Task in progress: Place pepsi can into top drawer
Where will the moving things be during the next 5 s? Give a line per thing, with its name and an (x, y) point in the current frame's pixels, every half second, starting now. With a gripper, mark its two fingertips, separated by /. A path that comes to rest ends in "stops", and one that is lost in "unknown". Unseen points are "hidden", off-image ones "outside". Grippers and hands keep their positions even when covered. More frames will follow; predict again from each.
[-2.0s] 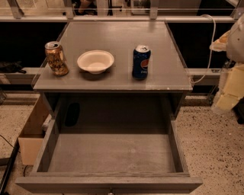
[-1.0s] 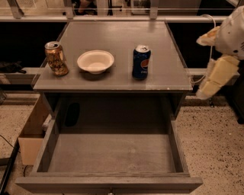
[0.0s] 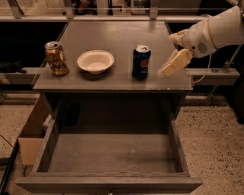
blue pepsi can: (141, 62) (141, 62) (141, 62) (141, 62) (141, 62) (141, 62) (140, 62) (140, 62) (141, 59) (142, 54) (143, 50)
robot gripper: (161, 74)/(169, 37) (150, 72)/(162, 37) (142, 71)/(154, 37) (137, 71)/(148, 42) (132, 72)/(141, 46) (132, 67)/(137, 52) (133, 65)/(136, 54) (133, 65)/(136, 54) (133, 62)/(137, 51) (134, 58)/(138, 45) (134, 54)/(139, 39)

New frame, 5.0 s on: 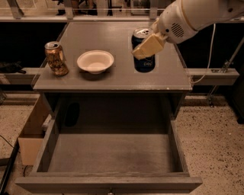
blue pepsi can: (143, 50) (161, 63) (167, 66) (164, 70) (154, 93) (145, 108) (142, 111) (137, 122) (134, 127) (132, 133) (131, 135)
robot gripper: (134, 54)/(139, 39) (150, 68)/(155, 51) (155, 70)/(161, 53) (152, 74)/(159, 57) (143, 95)/(151, 79) (135, 110)/(144, 96) (132, 113)/(140, 99) (128, 123)/(134, 111) (126, 128)/(132, 117) (124, 133)/(130, 124) (123, 135)/(129, 126)

